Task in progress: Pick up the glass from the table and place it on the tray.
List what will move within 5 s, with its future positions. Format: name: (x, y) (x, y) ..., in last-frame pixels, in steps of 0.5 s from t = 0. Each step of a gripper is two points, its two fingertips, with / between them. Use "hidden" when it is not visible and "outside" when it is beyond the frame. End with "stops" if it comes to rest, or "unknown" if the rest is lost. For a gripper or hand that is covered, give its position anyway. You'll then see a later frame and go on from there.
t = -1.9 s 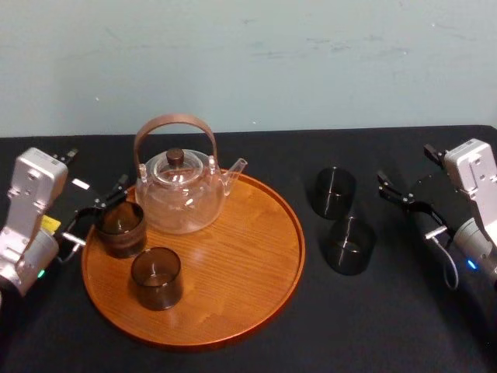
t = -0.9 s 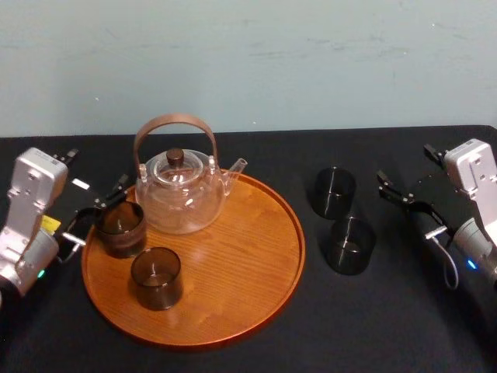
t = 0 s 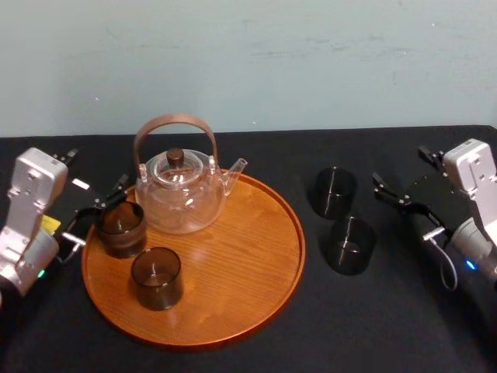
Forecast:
robot's right gripper: (376, 173)/(419, 150) (354, 200)/(395, 171) (343, 231)/(383, 199) (341, 243)/(380, 213) (348, 251)/(387, 223) (353, 259)/(391, 235) (346, 259)/(383, 235) (340, 256)/(375, 232) (334, 253)/(368, 230) (327, 249)/(360, 226) (327, 249)/(360, 226)

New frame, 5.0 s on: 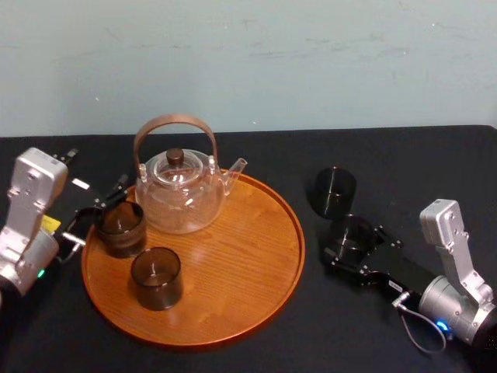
smoky glass cup: (350, 243) (350, 243) (350, 243) (350, 243) (341, 244) (301, 249) (261, 254) (225, 266) (220, 274) (217, 277) (217, 277)
robot's right gripper: (327, 249)/(360, 226) (329, 248)/(358, 227) (329, 248)/(358, 227) (329, 248)/(358, 227) (325, 245)/(354, 224) (285, 250)/(312, 223) (237, 268)/(262, 237) (203, 281)/(226, 247) (197, 289)/(219, 255) stops

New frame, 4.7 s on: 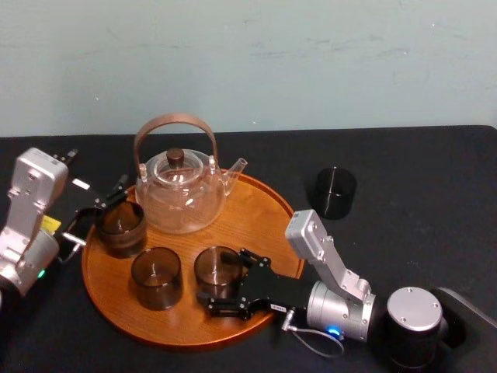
robot's right gripper: (197, 291)/(220, 256) (197, 288)/(222, 250) (202, 273)/(227, 230) (261, 254)/(290, 217) (328, 237)/(362, 210) (343, 226)/(378, 207) (339, 208)/(372, 192) (329, 199)/(361, 182) (319, 196)/(350, 178) (312, 193)/(342, 175) (313, 192)/(342, 176)

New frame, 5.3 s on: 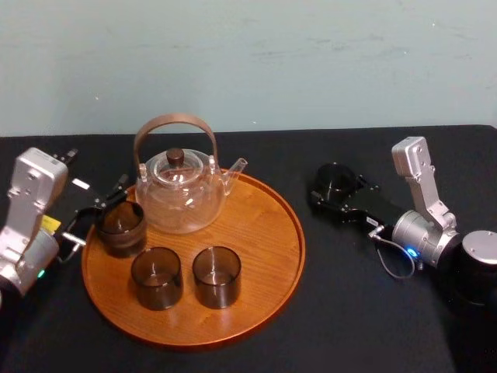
smoky glass cup: (335, 189) (336, 188) (324, 183) (302, 188) (281, 194) (261, 200) (253, 207) (250, 214) stops
robot's right gripper: (314, 192)/(342, 176) (316, 191)/(343, 176) (302, 188)/(329, 169) (278, 193)/(304, 171) (256, 201)/(281, 177) (240, 210)/(264, 184) (232, 218)/(255, 191) (230, 225)/(253, 199) stops

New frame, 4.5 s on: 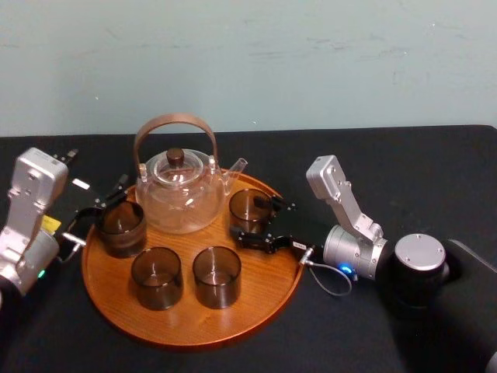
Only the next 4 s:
robot's right gripper: (230, 226)/(253, 200) (230, 227)/(255, 198) (230, 225)/(255, 196) (231, 221)/(256, 192) (237, 204)/(263, 173) (268, 189)/(297, 158) (327, 191)/(361, 165) (357, 195)/(393, 172) (355, 195)/(391, 172)

